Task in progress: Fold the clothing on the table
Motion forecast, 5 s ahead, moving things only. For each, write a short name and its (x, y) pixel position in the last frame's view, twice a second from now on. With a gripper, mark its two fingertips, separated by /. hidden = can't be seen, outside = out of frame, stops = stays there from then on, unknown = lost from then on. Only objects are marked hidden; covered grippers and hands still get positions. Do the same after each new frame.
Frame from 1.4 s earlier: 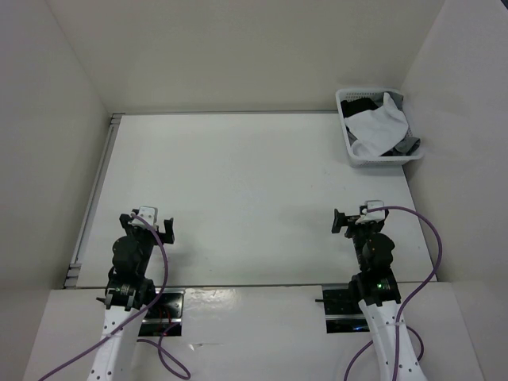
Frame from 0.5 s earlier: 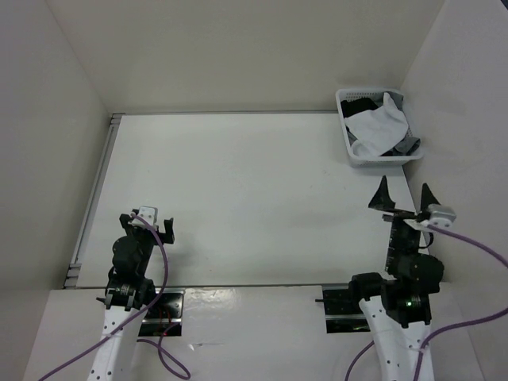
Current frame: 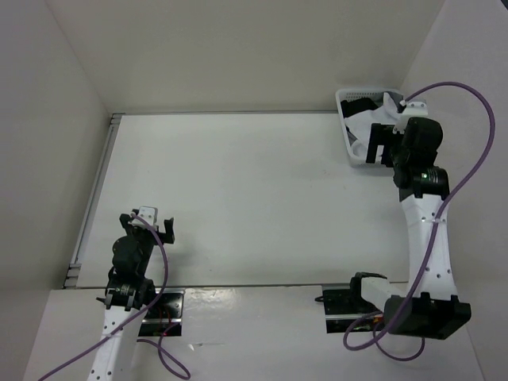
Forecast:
white cloth garment: (378, 127) (378, 127) (378, 127) (378, 127) (377, 128) (376, 126) (365, 111) (303, 198) (292, 209) (262, 202) (239, 210)
robot's left gripper: (144, 213)/(171, 217) (106, 148)/(141, 145) (118, 156)/(148, 156) (132, 174)/(158, 173) (137, 178)/(160, 179) (141, 179)/(163, 181) (142, 182)/(164, 185) (130, 176)/(155, 181) (139, 190)/(162, 193) stops
robot's right gripper: (374, 148)/(407, 150) (377, 163)/(404, 167) (376, 147)/(400, 149) (361, 149)/(379, 150) (360, 145)/(372, 145) (356, 147)/(356, 147) (363, 80)/(363, 80) (320, 129)/(320, 129) (280, 172)/(280, 172) (236, 167)/(236, 167) (202, 178)/(202, 178)

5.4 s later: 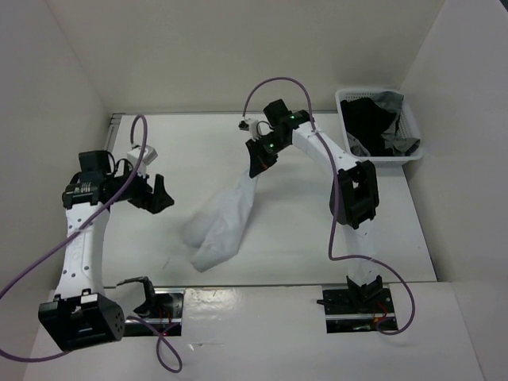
white cloth garment: (222, 222) (240, 205) (256, 189) (256, 189) (259, 188) (265, 160) (265, 161) (254, 184) (260, 224) (262, 216) (260, 206)
robot's left gripper: (154, 190)/(174, 201) (198, 207)/(210, 221) (221, 210)/(230, 225) (225, 201)/(234, 215) (232, 212)/(232, 212) (220, 171)/(220, 171) (199, 142)/(199, 142) (184, 167)/(184, 167) (191, 195)/(191, 195) (207, 182)/(207, 182) (201, 161)/(214, 172)
robot's right gripper: (250, 176)/(250, 176) (271, 156)/(271, 156) (280, 147)/(280, 147) (281, 150)/(281, 150) (286, 149)/(286, 149) (307, 133)/(307, 133) (313, 125)/(313, 125) (311, 166)/(311, 166) (308, 188)/(308, 188) (301, 176)/(301, 176) (302, 158)/(311, 153)

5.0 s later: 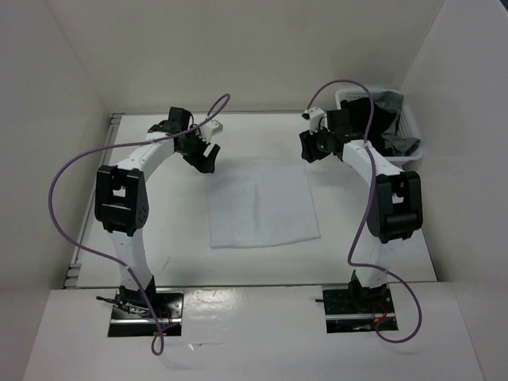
white cloth garment: (260, 206) (260, 206) (260, 206) (260, 206) (262, 205) (268, 198) (273, 191) (275, 189) (275, 189) (275, 189) (271, 194)
robot's left gripper: (200, 159)/(214, 171) (176, 150)/(197, 160) (141, 173)/(165, 179) (143, 189)/(165, 195) (141, 189)/(163, 195) stops
robot's right gripper: (302, 156)/(312, 151) (292, 153)/(313, 141) (283, 209)/(296, 191) (276, 249)/(282, 233) (283, 254)/(289, 238) (305, 230)/(315, 212) (304, 176)/(317, 155) (263, 166)/(280, 152) (244, 158)/(263, 149) (247, 171)/(267, 162) (243, 176)/(262, 166)

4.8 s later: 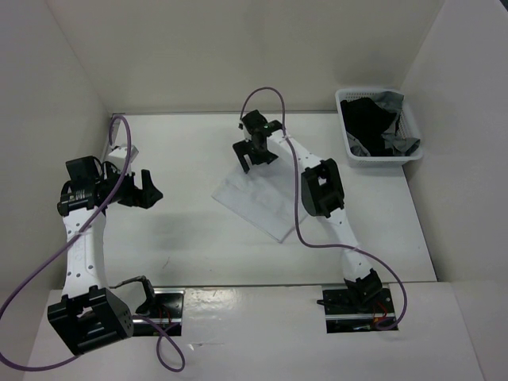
white cloth garment: (275, 189) (267, 200) (259, 212) (256, 217) (256, 217) (256, 217) (256, 217) (255, 215) stops
robot's left gripper: (139, 189)/(162, 194) (139, 189)/(161, 194) (138, 189)/(161, 194) (139, 189)/(162, 194) (166, 187)/(180, 186) (193, 186)/(202, 185) (200, 181)/(205, 181) (206, 179)/(206, 179) (206, 170)/(206, 170) (218, 173)/(218, 173) (220, 172)/(220, 172)
robot's right gripper: (246, 172)/(266, 164) (235, 189)/(251, 175) (229, 218)/(237, 197) (229, 207)/(239, 187) (297, 166)/(315, 155) (311, 174)/(328, 166) (310, 174)/(326, 166) (303, 173)/(316, 168) (298, 168)/(308, 165) (293, 164)/(301, 162) (292, 165)/(299, 163)

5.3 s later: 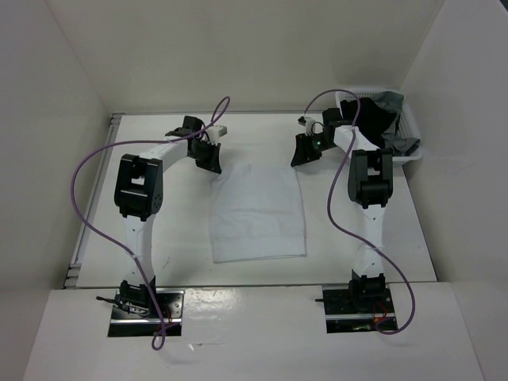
white cloth garment: (257, 212) (257, 206) (257, 201) (256, 195) (257, 186) (255, 184) (253, 193) (251, 204) stops
robot's left gripper: (220, 172)/(220, 172) (221, 172)/(221, 172) (220, 172)/(220, 172) (216, 150)/(216, 150) (215, 130)/(215, 130) (208, 153)/(208, 153) (208, 173)/(208, 173) (206, 191)/(211, 198) (185, 179)/(199, 191) (138, 181)/(163, 186) (118, 192)/(145, 191)
robot's right gripper: (291, 165)/(297, 164) (289, 167)/(293, 166) (288, 168)/(288, 168) (292, 151)/(292, 151) (296, 138)/(296, 138) (300, 145)/(300, 145) (295, 189)/(295, 189) (285, 221)/(287, 213) (285, 234)/(288, 223) (269, 220)/(283, 206) (251, 219)/(270, 207)

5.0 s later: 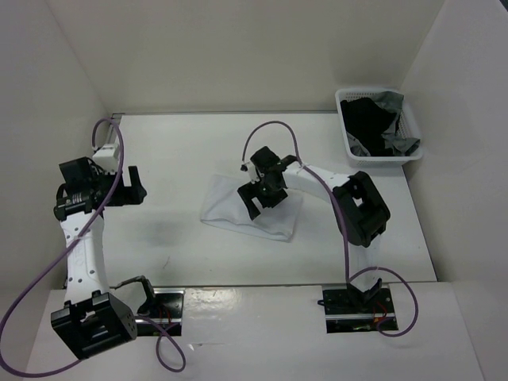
white cloth garment: (251, 208) (252, 202) (237, 198) (233, 197) (232, 198) (232, 198) (233, 198) (236, 198) stops
robot's left gripper: (118, 192)/(145, 191) (117, 192)/(144, 190) (118, 192)/(145, 191) (128, 190)/(153, 193) (164, 193)/(178, 197) (178, 192)/(185, 193) (182, 189)/(187, 190) (190, 193)/(190, 193) stops
robot's right gripper: (252, 218)/(271, 207) (252, 213)/(272, 201) (243, 206)/(256, 189) (240, 206)/(247, 188) (255, 184)/(265, 165) (282, 191)/(295, 176) (283, 188)/(296, 173) (282, 190)/(295, 179) (284, 191)/(293, 188) (280, 188)/(287, 186) (275, 191)/(279, 191)

